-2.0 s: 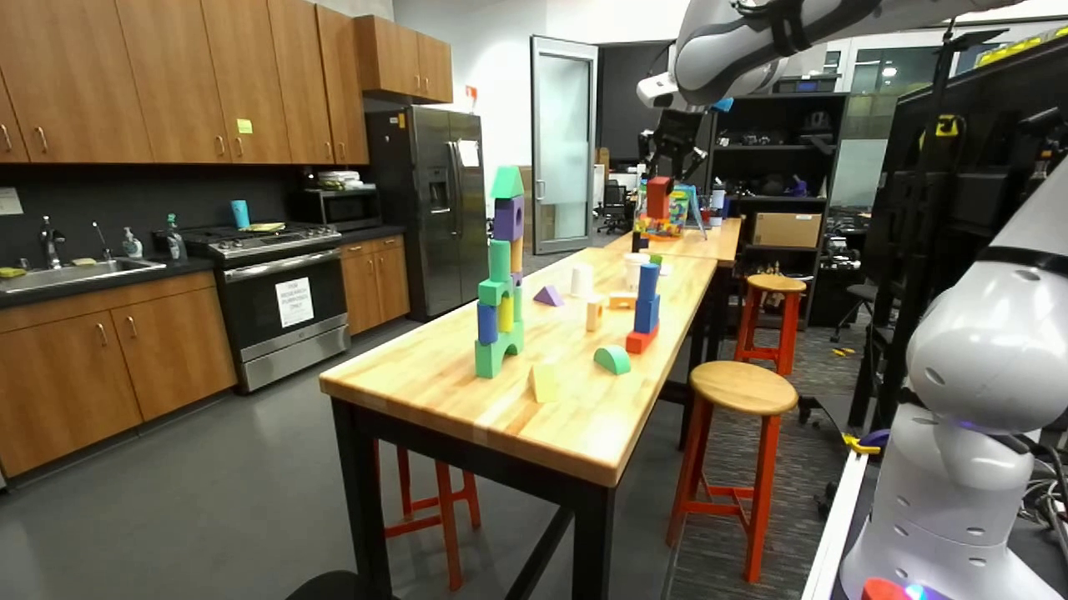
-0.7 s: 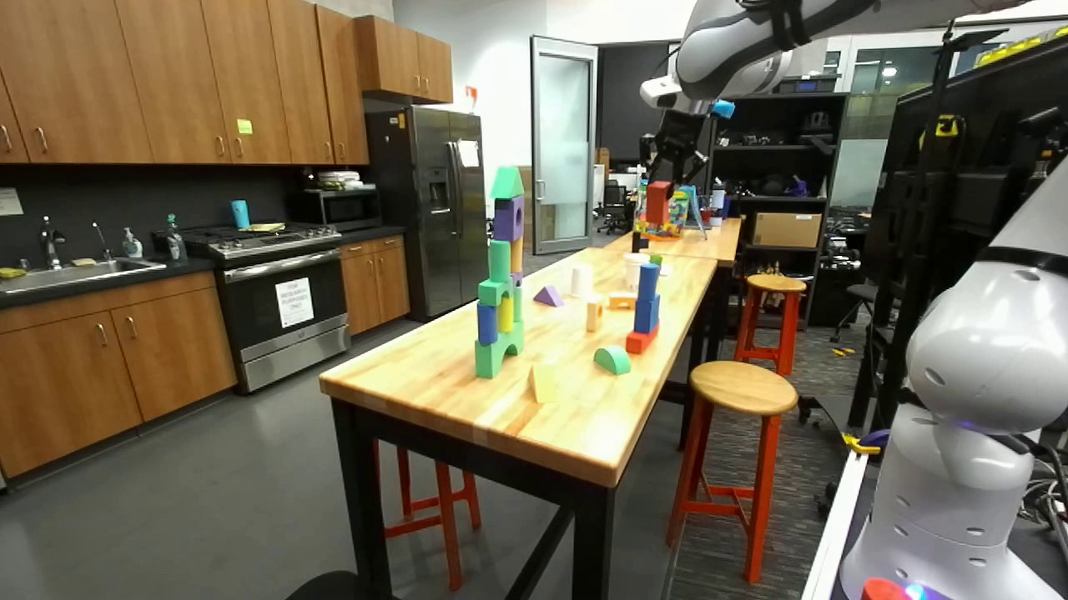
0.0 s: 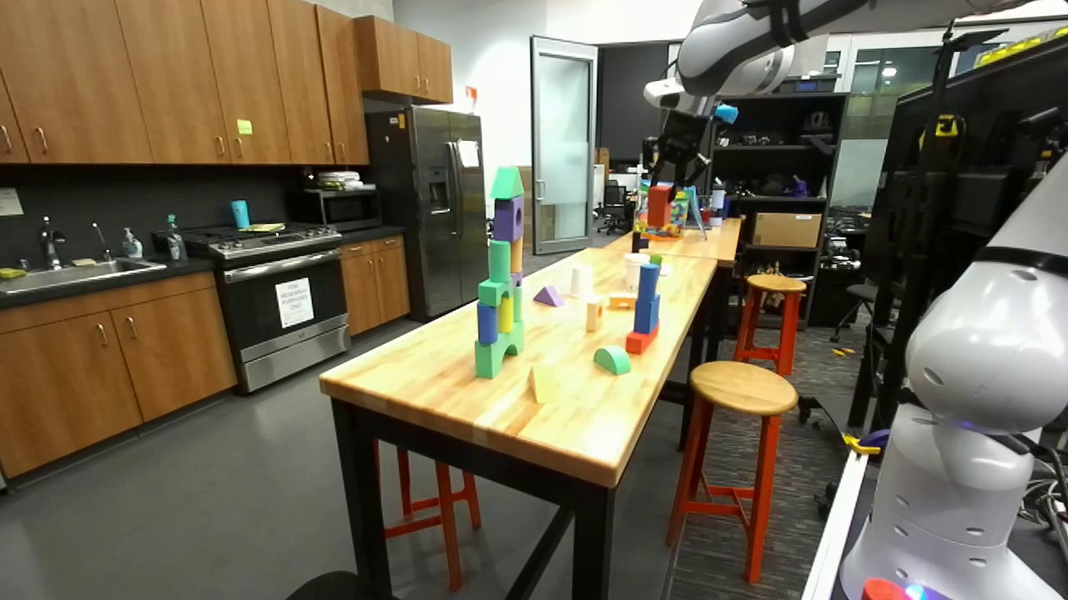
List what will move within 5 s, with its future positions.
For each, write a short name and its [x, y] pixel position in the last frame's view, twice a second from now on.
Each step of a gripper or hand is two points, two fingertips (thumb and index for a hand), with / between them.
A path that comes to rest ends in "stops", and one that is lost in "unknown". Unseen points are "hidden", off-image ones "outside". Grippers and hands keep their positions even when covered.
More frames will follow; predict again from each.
red rectangular block: [659, 207] [656, 210] [651, 215] [651, 217] [652, 224] [652, 230] [652, 238] [653, 246] [656, 254] [664, 258] [668, 260]
gripper: [651, 195]/[669, 203] [651, 199]/[668, 205] [643, 205]/[660, 211] [646, 207]/[662, 213] [646, 214]/[662, 220] [647, 220]/[663, 226] [646, 229]/[662, 234] [641, 243]/[657, 247] [648, 246]/[664, 250] [656, 248]/[672, 253] [662, 252]/[677, 257]

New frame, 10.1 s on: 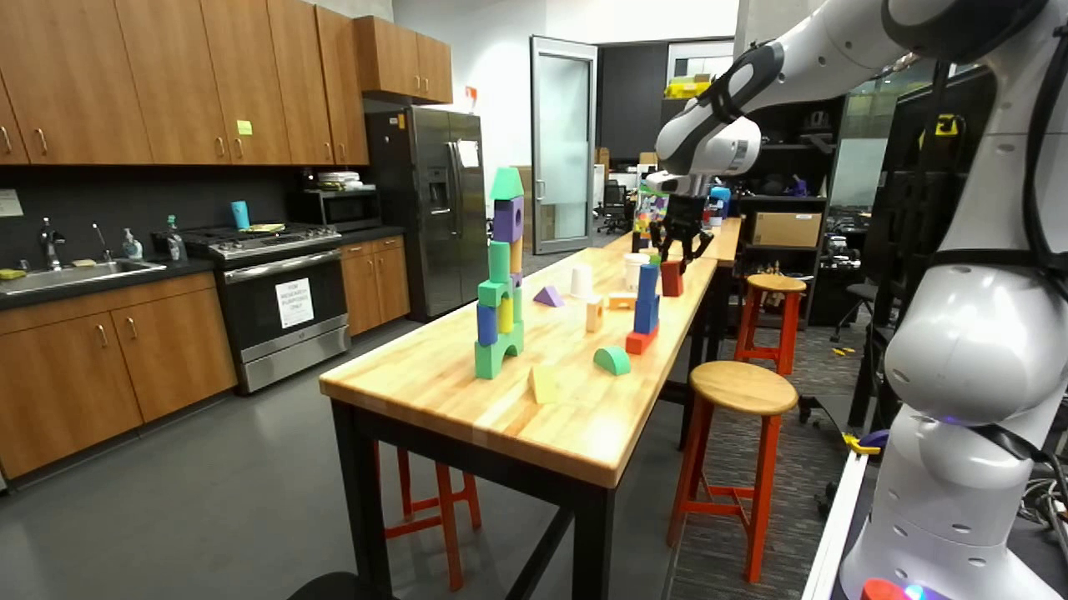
red rectangular block: [671, 278] [683, 270] [694, 273] [703, 274] [684, 262] [683, 248] [698, 236] [698, 236] [696, 238] [690, 235] [681, 228]
gray laptop: hidden hidden hidden [508, 203] [509, 198] [483, 206] [425, 217] [319, 238] hidden hidden hidden
human hand: outside outside outside outside outside outside [434, 225]/[422, 237] [358, 243]/[343, 258] outside outside outside
gripper: [664, 270]/[681, 275] [676, 260]/[693, 266] [690, 262]/[708, 268] [695, 264]/[714, 270] [675, 251]/[693, 258] [668, 240]/[686, 247] [694, 223]/[712, 229] [687, 227]/[705, 233] [688, 227]/[706, 233] [685, 226]/[703, 232] [673, 219]/[691, 224]

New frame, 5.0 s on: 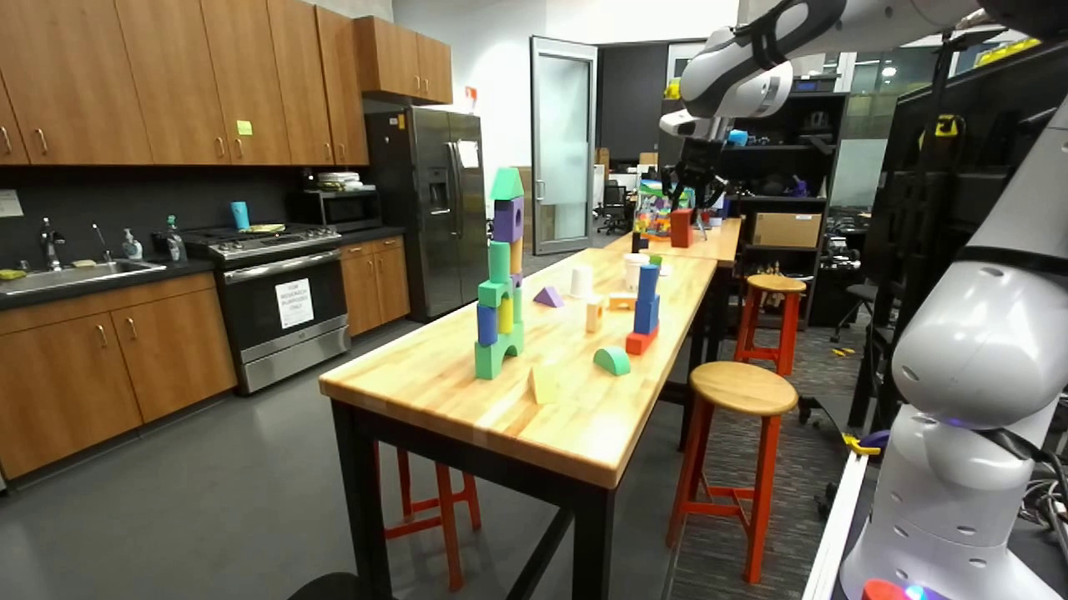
red rectangular block: [681, 228] [652, 230] [634, 227] [630, 225] [638, 227] [644, 233] [649, 239] [653, 244] stops
gripper: [673, 219]/[691, 224] [646, 220]/[663, 226] [629, 214]/[644, 220] [623, 216]/[637, 221] [635, 217]/[649, 222] [640, 223]/[654, 228] [646, 231]/[661, 236] [651, 239]/[666, 243] stops

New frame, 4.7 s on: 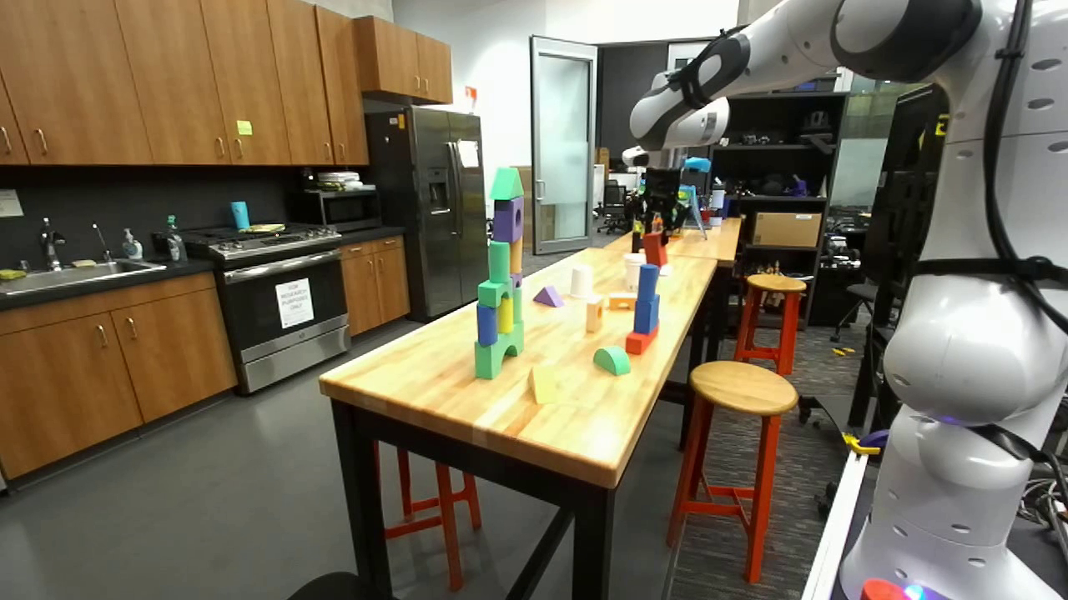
red rectangular block: [654, 250] [650, 250] [646, 250] [649, 256] [651, 261] [651, 263] [650, 265] [648, 266] stops
gripper: [649, 241]/[664, 245] [644, 241]/[660, 246] [639, 241]/[655, 246] [642, 247]/[658, 252] [644, 253]/[660, 257] [644, 254]/[660, 258] [643, 256]/[659, 261] [641, 257]/[657, 262] stops

